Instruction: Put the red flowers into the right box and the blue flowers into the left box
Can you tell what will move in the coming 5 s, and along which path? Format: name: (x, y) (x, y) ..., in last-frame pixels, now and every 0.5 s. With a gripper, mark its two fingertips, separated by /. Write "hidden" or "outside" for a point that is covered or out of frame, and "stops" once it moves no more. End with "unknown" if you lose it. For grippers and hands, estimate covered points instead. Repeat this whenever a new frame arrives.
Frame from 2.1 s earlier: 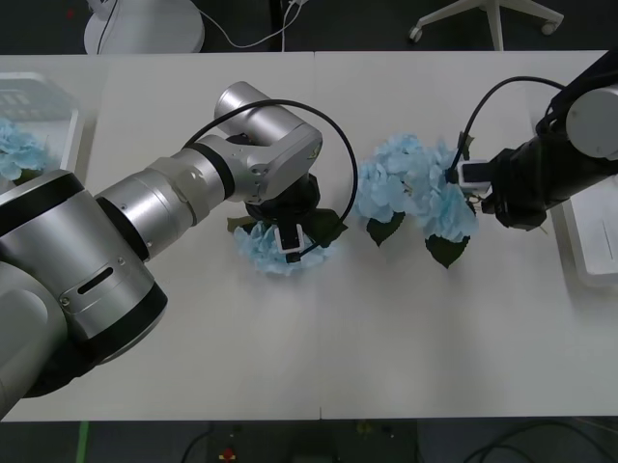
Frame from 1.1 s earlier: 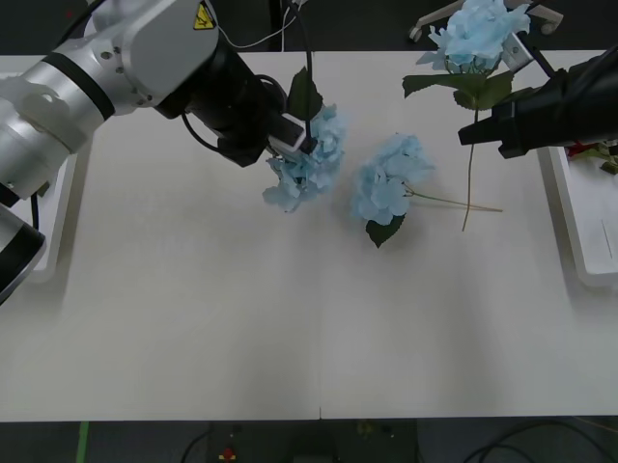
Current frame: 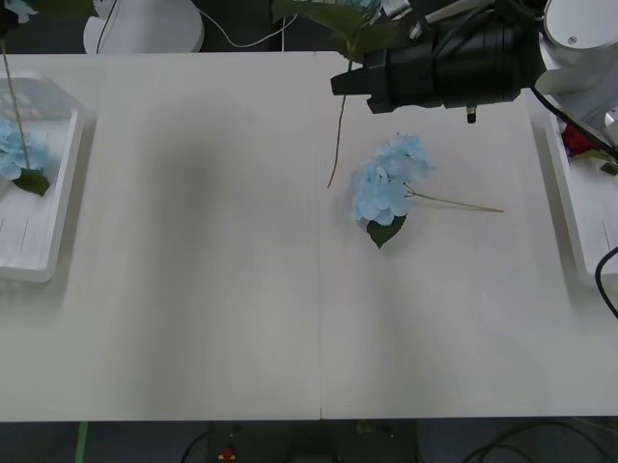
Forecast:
blue hydrangea flower: (342, 41) (324, 48) (292, 50) (260, 52) (234, 54) (228, 52) (221, 50) (212, 51) stops
robot's left gripper: (12, 21)/(12, 21) outside outside outside outside (19, 112)/outside (84, 115)/(91, 124) (170, 153)/(179, 161) (203, 155)/(215, 163) (212, 146)/(219, 153) (235, 152)/(236, 153)
robot's right gripper: (333, 82)/(333, 82) (314, 90)/(314, 90) (258, 96)/(259, 96) (234, 93)/(234, 93) (232, 93)/(233, 92) (224, 89)/(224, 88) (219, 89)/(219, 89) (207, 91)/(207, 91) stops

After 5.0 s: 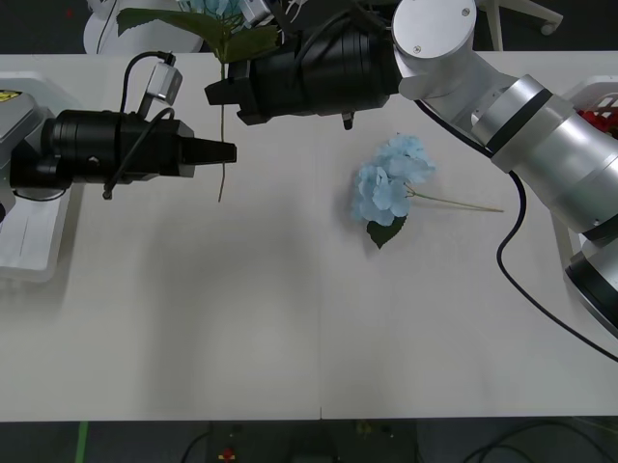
blue hydrangea flower: (209, 52) (211, 50) (200, 43) (121, 41) (37, 41) hidden hidden hidden (14, 140) stops
blue hydrangea flower: (404, 190) (404, 190) (404, 190) (404, 190) (404, 190) (404, 190) (403, 190) (402, 191) (400, 191) (395, 189) (343, 156)
robot's left gripper: (235, 152)/(236, 153) (240, 150)/(240, 150) (236, 143)/(236, 143) (140, 124)/(140, 124) outside outside outside outside outside outside outside
robot's right gripper: (207, 91)/(207, 90) (206, 89)/(209, 87) (189, 87)/(222, 71) (237, 115)/(262, 86) (392, 159)/(389, 114) (430, 174)/(428, 133) (430, 198)/(433, 159) (408, 209)/(413, 171) (405, 208)/(408, 188) (406, 198)/(406, 198) (348, 172)/(348, 172)

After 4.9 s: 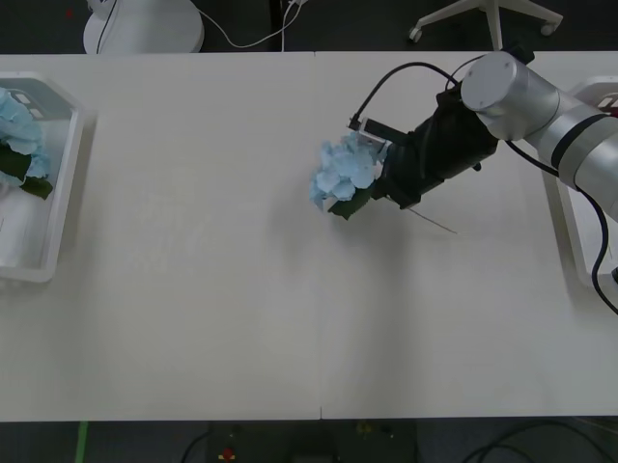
blue hydrangea flower: (363, 177) (263, 69) (210, 34) (207, 33) (204, 33) (200, 33) (197, 34) (196, 29) (193, 33) (148, 41) (28, 51)
robot's left gripper: outside outside (56, 139)/(66, 150) (121, 119)/(145, 140) (171, 123)/(193, 144) (233, 144)/(238, 157) (263, 146)/(263, 155) (265, 150)/(265, 150) (265, 148)/(265, 148) (217, 139)/(217, 139) (75, 151)/(75, 152)
robot's right gripper: (369, 192)/(369, 191) (266, 104)/(267, 104) (209, 52)/(209, 52) (207, 50)/(207, 50) (197, 51)/(197, 51) (195, 52)/(195, 52) (195, 50)/(195, 50) (195, 47)/(195, 48) (178, 41)/(210, 53) (222, 85)/(251, 77) (400, 144)/(389, 99)

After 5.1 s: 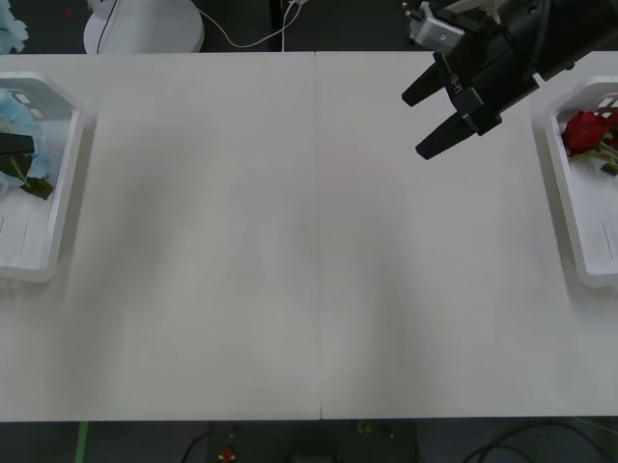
robot's left gripper: (35, 145)/(35, 145) outside outside outside outside outside (50, 148)/(10, 109) (136, 159)/(107, 132) (176, 87)/(173, 95) (209, 62)/(162, 23) (149, 96)/(102, 46)
robot's right gripper: (417, 147)/(404, 102) (428, 154)/(423, 103) stops

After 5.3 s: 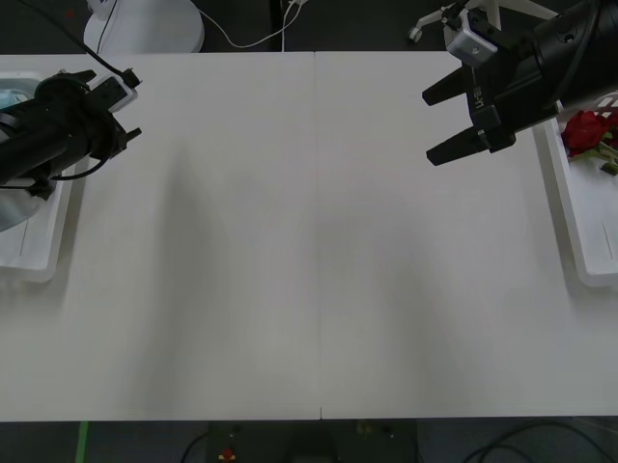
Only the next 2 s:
robot's left gripper: (134, 128)/(93, 79) (154, 195)/(126, 147) (188, 180)/(177, 127) (193, 182)/(191, 133) (193, 183)/(194, 133)

